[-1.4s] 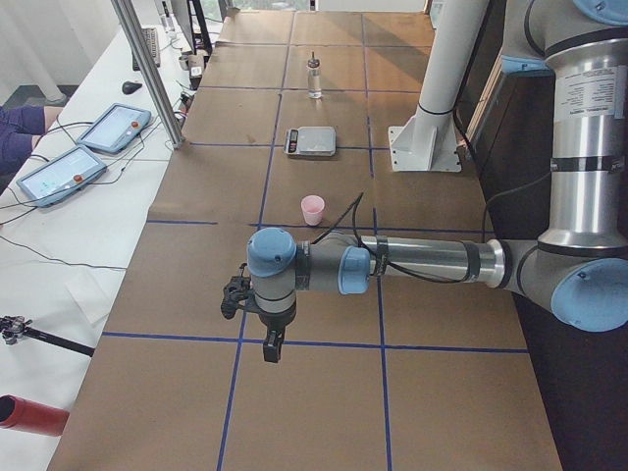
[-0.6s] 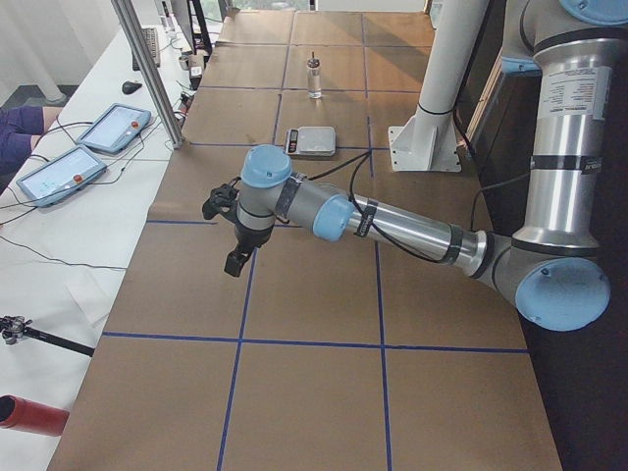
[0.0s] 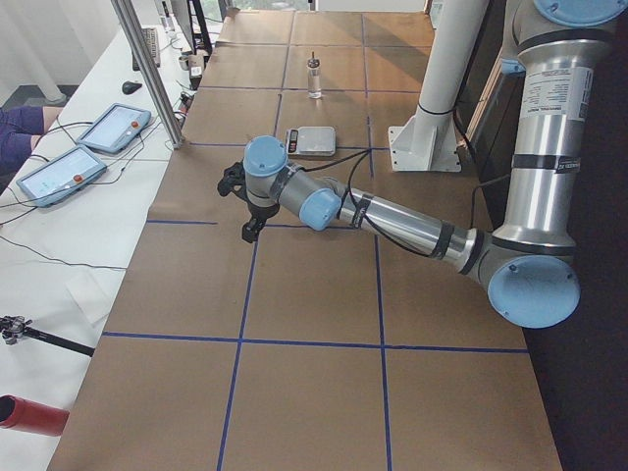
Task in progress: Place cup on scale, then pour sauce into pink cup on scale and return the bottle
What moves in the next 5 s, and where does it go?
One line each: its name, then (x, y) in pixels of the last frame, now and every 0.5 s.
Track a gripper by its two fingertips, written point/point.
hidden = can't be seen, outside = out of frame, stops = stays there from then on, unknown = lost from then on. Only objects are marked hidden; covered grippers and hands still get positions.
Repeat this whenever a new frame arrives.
pink cup: hidden hidden (312, 210) (311, 205) (309, 198) (306, 191) (307, 165) (307, 136) (309, 125) (313, 127) (315, 129)
robot's left gripper: (254, 239)/(272, 214) (282, 219)/(288, 194) (306, 225)/(305, 203) (313, 228)/(313, 207) (314, 224)/(314, 214) (311, 202)/(310, 202) (298, 151)/(298, 150) (309, 129)/(309, 128) (318, 130)/(318, 130) (320, 132)/(319, 131) (324, 132)/(317, 120)

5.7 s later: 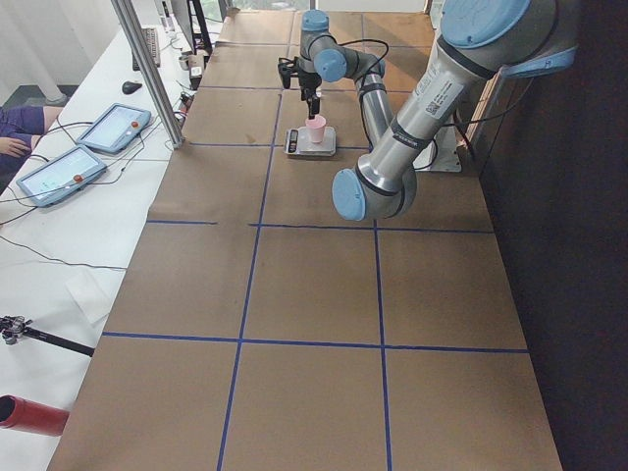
robot's left gripper: (308, 119)/(302, 102) (278, 134)/(281, 115) (243, 171)/(258, 155) (237, 236)/(260, 219) (236, 280)/(261, 263) (232, 281)/(257, 263) (230, 278)/(255, 259) stops
robot's right gripper: outside (322, 26)/(326, 20) (330, 57)/(333, 49) (324, 68)/(326, 57) (316, 75)/(318, 64) (313, 81)/(314, 70) (312, 84)/(313, 72) (310, 83)/(311, 74) (311, 78)/(309, 68) (308, 85)/(304, 72) (308, 88)/(303, 72)

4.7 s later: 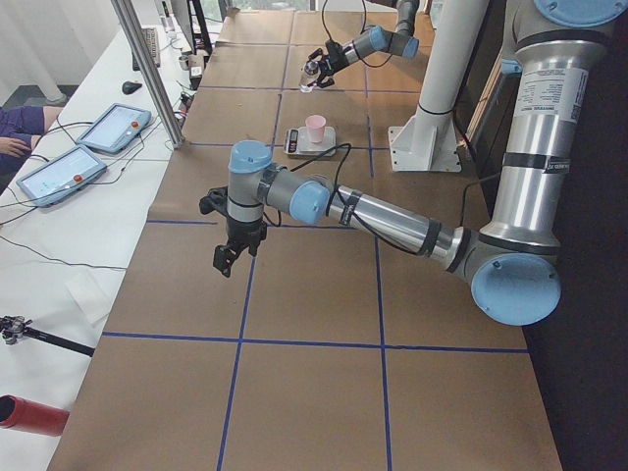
robot's right gripper: (308, 86)/(303, 72) (307, 87)/(302, 72) (302, 85)/(299, 70) (300, 80)/(297, 68) (299, 77)/(296, 66) (298, 75)/(295, 65) (300, 82)/(297, 69) (304, 91)/(301, 76) (307, 98)/(302, 82) (301, 92)/(298, 79) (299, 84)/(299, 75)

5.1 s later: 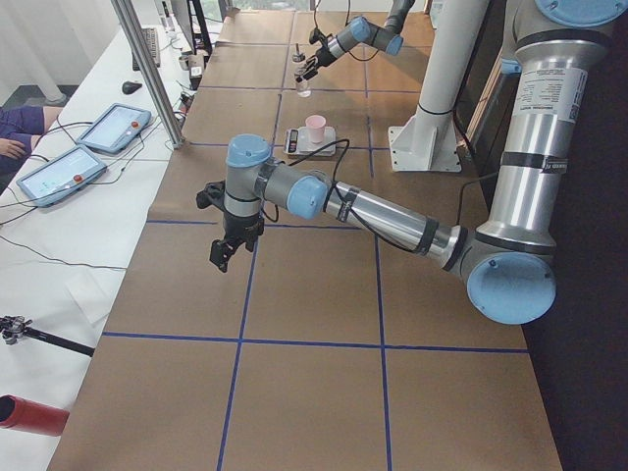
robot's right gripper: (298, 82)/(300, 74) (299, 76)/(302, 68) (299, 76)/(302, 67) (300, 77)/(303, 68) (301, 79)/(304, 70) (301, 78)/(305, 70) (304, 79)/(308, 67) (312, 83)/(317, 71) (329, 80)/(333, 66) (336, 64)/(341, 53) (322, 32)/(326, 25)

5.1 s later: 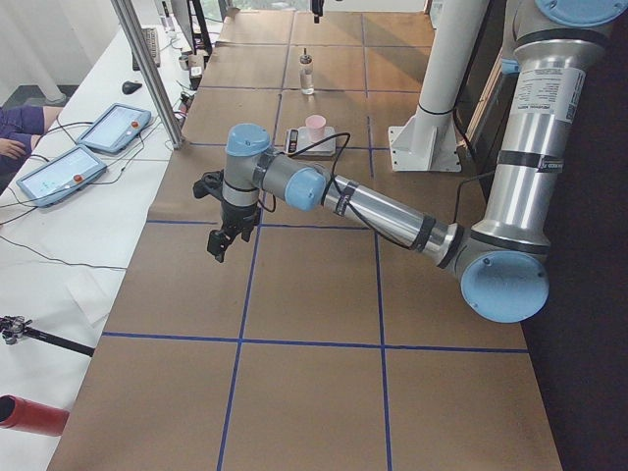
robot's left gripper: (220, 260)/(245, 241) (221, 262)/(245, 243) (231, 291)/(252, 266) (247, 339)/(266, 308) (260, 358)/(279, 326) (257, 357)/(277, 325) (254, 355)/(275, 324) (254, 354)/(273, 323) (247, 341)/(262, 308) (244, 337)/(257, 304) (247, 332)/(258, 298)
robot's right gripper: (318, 24)/(322, 18) (311, 7)/outside (314, 4)/outside (316, 5)/outside (318, 8)/outside (319, 8)/outside (318, 6)/outside stops

